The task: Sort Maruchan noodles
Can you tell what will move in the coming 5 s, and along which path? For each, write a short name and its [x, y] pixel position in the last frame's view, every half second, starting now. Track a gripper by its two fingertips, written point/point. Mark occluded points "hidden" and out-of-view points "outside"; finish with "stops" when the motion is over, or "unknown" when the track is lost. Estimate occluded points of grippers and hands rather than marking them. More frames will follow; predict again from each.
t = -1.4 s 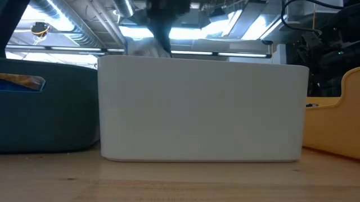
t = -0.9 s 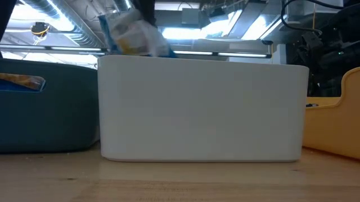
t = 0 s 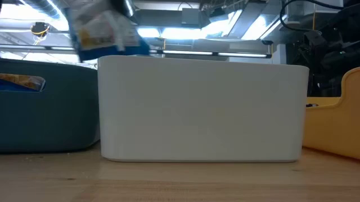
blue Maruchan ramen packet: [106, 28] [91, 39] [76, 50] [61, 61] [67, 55] [63, 44] [52, 40] [42, 45] stops
left gripper: [123, 17]/[130, 17] [111, 26]/[119, 26] [99, 36]/[106, 36] [88, 45]/[94, 45] [95, 35]/[102, 35] [81, 12]/[89, 12] outside outside outside [175, 48]/[183, 40] [186, 80]/[203, 74]

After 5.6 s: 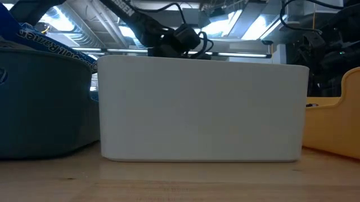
orange Maruchan ramen packet: hidden hidden hidden hidden hidden hidden [174, 28] [171, 29] [181, 48] hidden hidden
left gripper: [181, 115]/[207, 112] [182, 121]/[204, 119] [187, 125]/[198, 125] [188, 122]/[194, 121] [183, 96]/[189, 95] [180, 47]/[186, 46] [178, 4]/[184, 3] outside [179, 31]/[188, 30] [186, 53]/[205, 50] [198, 69]/[221, 63]

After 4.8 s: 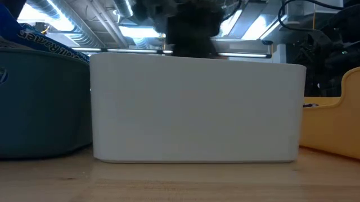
left gripper: [194, 76]/[222, 70] [204, 59]/[219, 52] [199, 58]/[210, 51] [170, 83]/[193, 78] [161, 91]/[185, 88] [147, 105]/[174, 103] [149, 117]/[175, 116] [155, 125]/[174, 124] [163, 127]/[170, 126] [160, 119]/[165, 118] [155, 94]/[161, 93]

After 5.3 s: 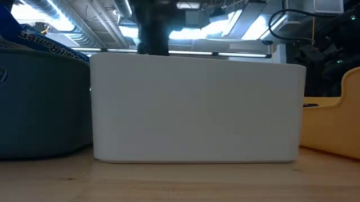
left gripper: [154, 80]/[160, 79] [165, 38]/[172, 33] [155, 50]/[167, 45] [144, 63]/[163, 57] [146, 73]/[169, 67] [168, 79]/[190, 74] [190, 86]/[211, 80] [201, 97]/[223, 92] [197, 116]/[220, 112] [195, 126]/[218, 124] [196, 125]/[219, 123]
right gripper: [306, 112]/[315, 112] [306, 112]/[315, 112] [306, 112]/[315, 112] [306, 112]/[315, 112] [306, 113]/[315, 113] [305, 114]/[314, 114] [304, 115]/[314, 115] [303, 116]/[314, 116] [302, 119]/[313, 119] stops

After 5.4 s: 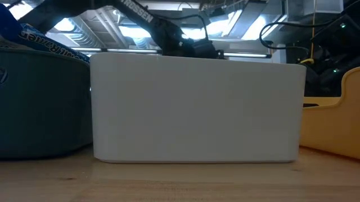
left gripper: [198, 123]/[219, 122] [206, 106]/[228, 102] [204, 104]/[227, 101] [199, 114]/[223, 111] [204, 127]/[228, 125] [212, 132]/[236, 130] [217, 129]/[241, 126] [222, 107]/[247, 102] [219, 89]/[251, 79] [215, 73]/[255, 57] [209, 57]/[250, 30]
right gripper: [301, 120]/[313, 120] [301, 120]/[313, 120] [301, 120]/[313, 120] [301, 120]/[313, 120] [301, 120]/[313, 120] [301, 120]/[313, 120] [301, 120]/[313, 120] [301, 120]/[313, 120] [301, 120]/[313, 120] [301, 120]/[313, 120] [294, 111]/[307, 112]

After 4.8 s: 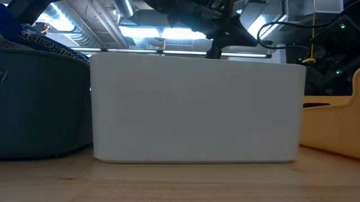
left gripper: [213, 64]/[256, 45] [206, 48]/[243, 12] [212, 43]/[242, 1] [211, 32]/[229, 0] [168, 26]/[200, 19] [174, 46]/[187, 43] [160, 66]/[173, 63] [138, 84]/[158, 82] [115, 102]/[143, 101] [125, 121]/[150, 120] [133, 123]/[144, 122]
right gripper: [301, 120]/[313, 120] [286, 100]/[301, 102] [277, 115]/[295, 117] [256, 119]/[276, 121] [235, 101]/[256, 104] [228, 95]/[248, 98] [227, 96]/[247, 98] [226, 97]/[246, 100] stops

